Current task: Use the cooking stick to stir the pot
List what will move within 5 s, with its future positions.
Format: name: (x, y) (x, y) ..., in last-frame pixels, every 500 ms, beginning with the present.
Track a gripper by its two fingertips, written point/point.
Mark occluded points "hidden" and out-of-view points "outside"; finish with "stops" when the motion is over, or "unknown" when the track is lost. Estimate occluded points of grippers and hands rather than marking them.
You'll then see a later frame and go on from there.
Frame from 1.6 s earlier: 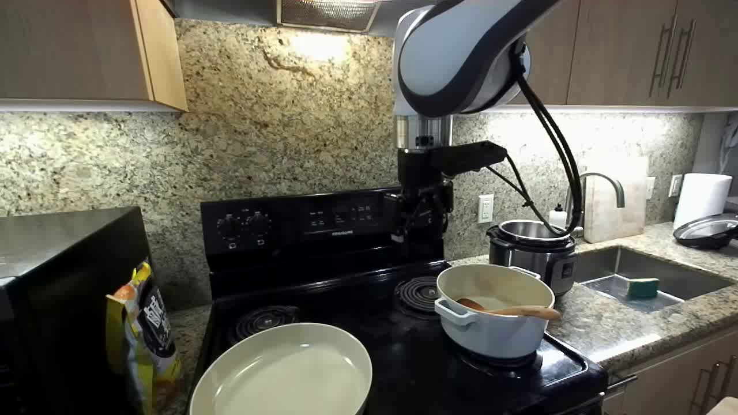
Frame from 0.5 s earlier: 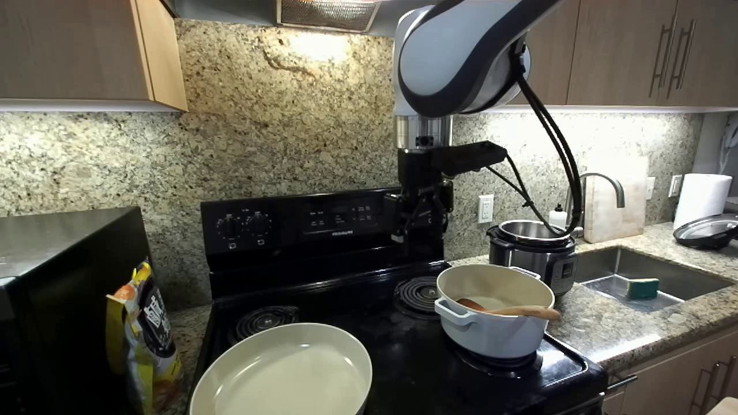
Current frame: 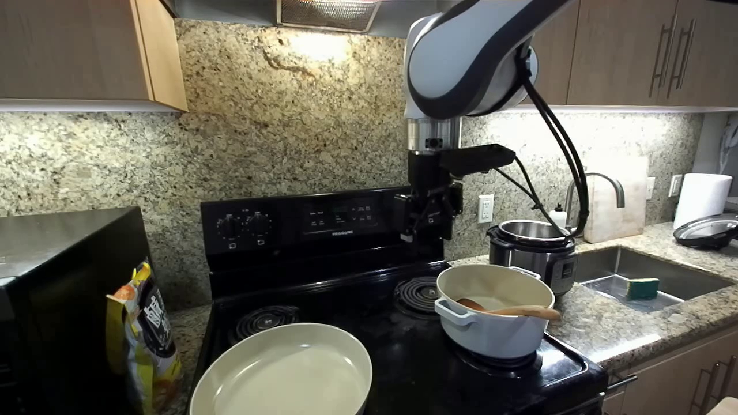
gripper: (444, 239)/(411, 253) (478, 251)/(444, 262) (522, 255)/(487, 261) (539, 272)/(503, 274) (546, 293)/(510, 293) (557, 314)/(520, 315) (550, 328)/(531, 329) (547, 326)/(543, 327) (549, 318)/(547, 319) (561, 315)/(543, 321) (564, 312)/(541, 319)

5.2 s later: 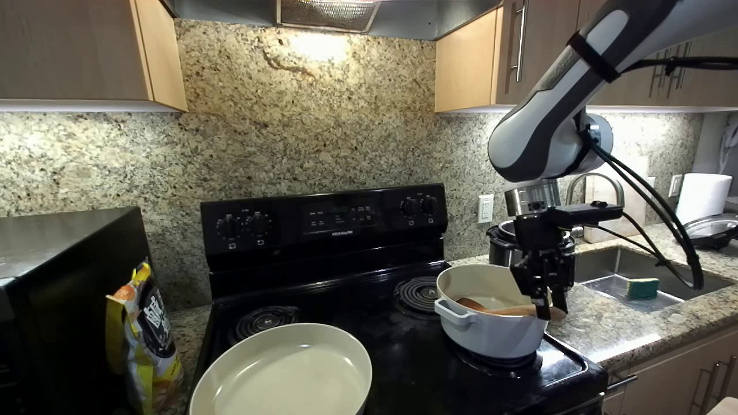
wooden spoon: (509, 310) (509, 309) (511, 300) (513, 291) (514, 297) (513, 302) (506, 301) (502, 298) (509, 294) stops
gripper: (561, 315)/(545, 320) (558, 315)/(548, 318) (558, 295)/(549, 298) (569, 278)/(559, 280) (589, 287)/(579, 290) (555, 295)/(546, 298) (545, 301)/(536, 303) (550, 293)/(541, 294) (559, 280)/(549, 282) stops

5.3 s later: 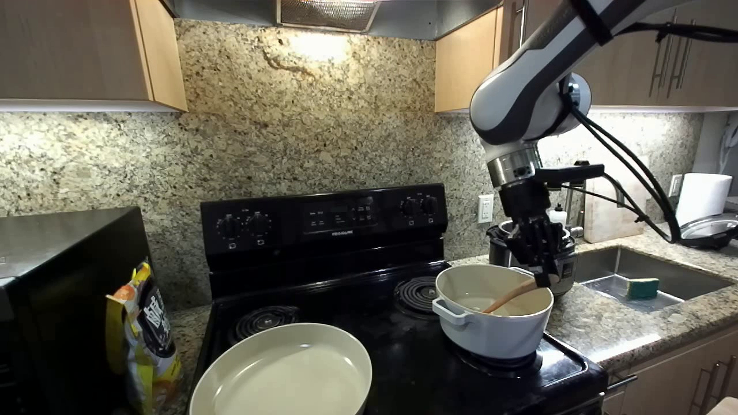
wooden spoon: (504, 301) (503, 297) (505, 299) (507, 302) (508, 303) (510, 299) (522, 300) (516, 301) (502, 300) (511, 298) (513, 303)
gripper: (554, 283)/(546, 287) (549, 285)/(541, 288) (572, 277)/(564, 281) (572, 281)/(564, 286) (560, 292)/(552, 296) (561, 287)/(553, 291) (579, 285)/(572, 290) (567, 287)/(561, 292) (555, 289)/(548, 294) (564, 288)/(556, 293) (577, 294)/(570, 300)

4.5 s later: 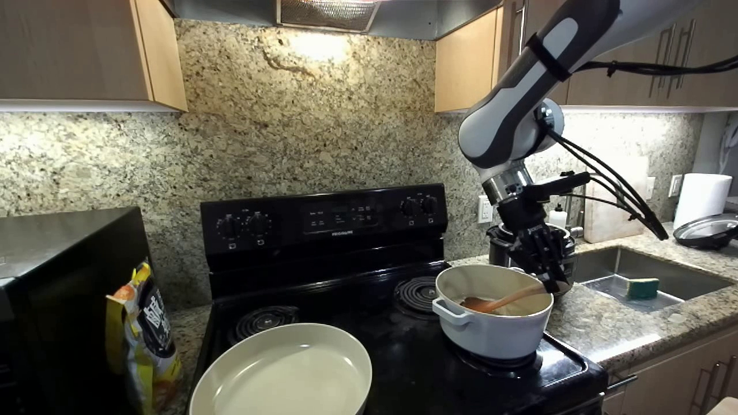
wooden spoon: (511, 297) (513, 302) (515, 307) (503, 304) (508, 302) (528, 305) (525, 305) (501, 304) (507, 302) stops
gripper: (563, 288)/(555, 293) (577, 294)/(569, 299) (566, 300)/(559, 305) (551, 297)/(543, 302) (557, 291)/(549, 295) (585, 293)/(578, 297) (573, 295)/(566, 300) (554, 295)/(547, 299) stops

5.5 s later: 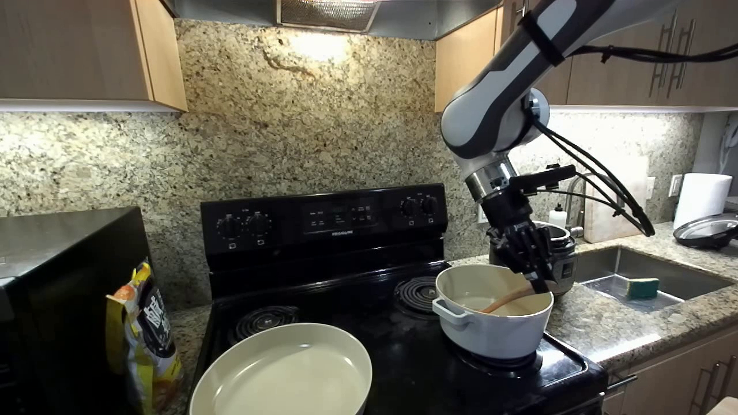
wooden spoon: (500, 303) (513, 303) (526, 303) (522, 304) (517, 304) (520, 303) (522, 301) (519, 299) (514, 297) (517, 297) (520, 297)
gripper: (551, 288)/(544, 293) (565, 286)/(557, 291) (580, 288)/(572, 294) (572, 289)/(565, 296) (554, 292)/(547, 297) (563, 288)/(555, 293) (578, 288)/(569, 292) (565, 284)/(558, 289) (557, 281)/(550, 286) (558, 281)/(550, 285) (569, 278)/(560, 282)

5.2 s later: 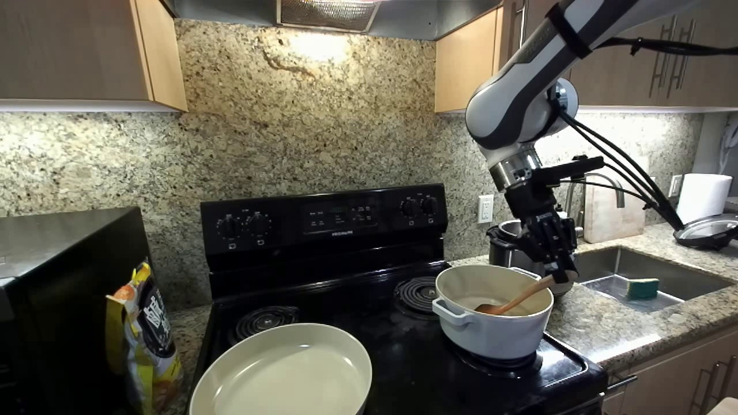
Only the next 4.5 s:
gripper: (573, 278)/(564, 283) (565, 280)/(557, 285) (549, 277)/(541, 282) (559, 278)/(551, 282) (569, 275)/(561, 280) (559, 277)/(553, 282) (558, 283)/(551, 287) (571, 279)/(564, 282) (581, 277)/(577, 280) (564, 277)/(559, 281)

